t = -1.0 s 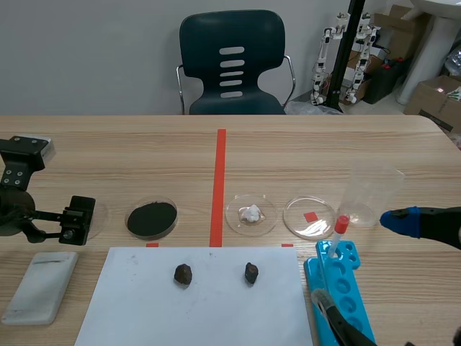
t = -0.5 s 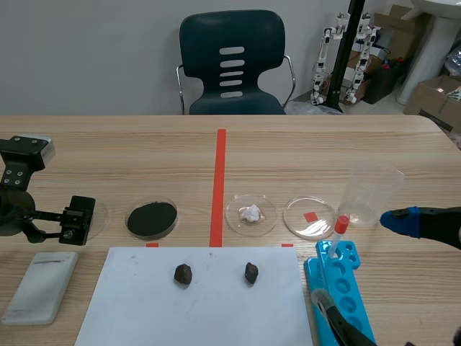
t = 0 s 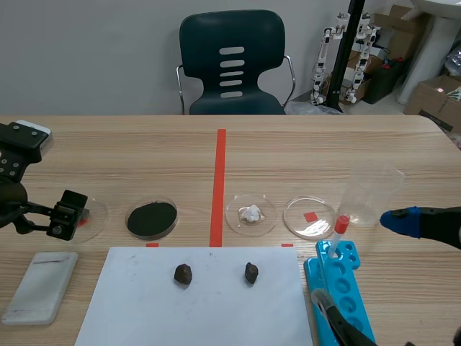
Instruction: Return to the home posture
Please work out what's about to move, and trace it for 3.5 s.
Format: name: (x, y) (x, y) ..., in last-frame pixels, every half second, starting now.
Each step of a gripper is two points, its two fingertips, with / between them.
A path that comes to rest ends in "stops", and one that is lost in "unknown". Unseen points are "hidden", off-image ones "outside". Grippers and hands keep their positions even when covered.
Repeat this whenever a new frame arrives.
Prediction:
robot's left gripper: (7, 191)/(71, 206) (32, 192)/(96, 218) (52, 225)/(126, 258) outside/(77, 256) stops

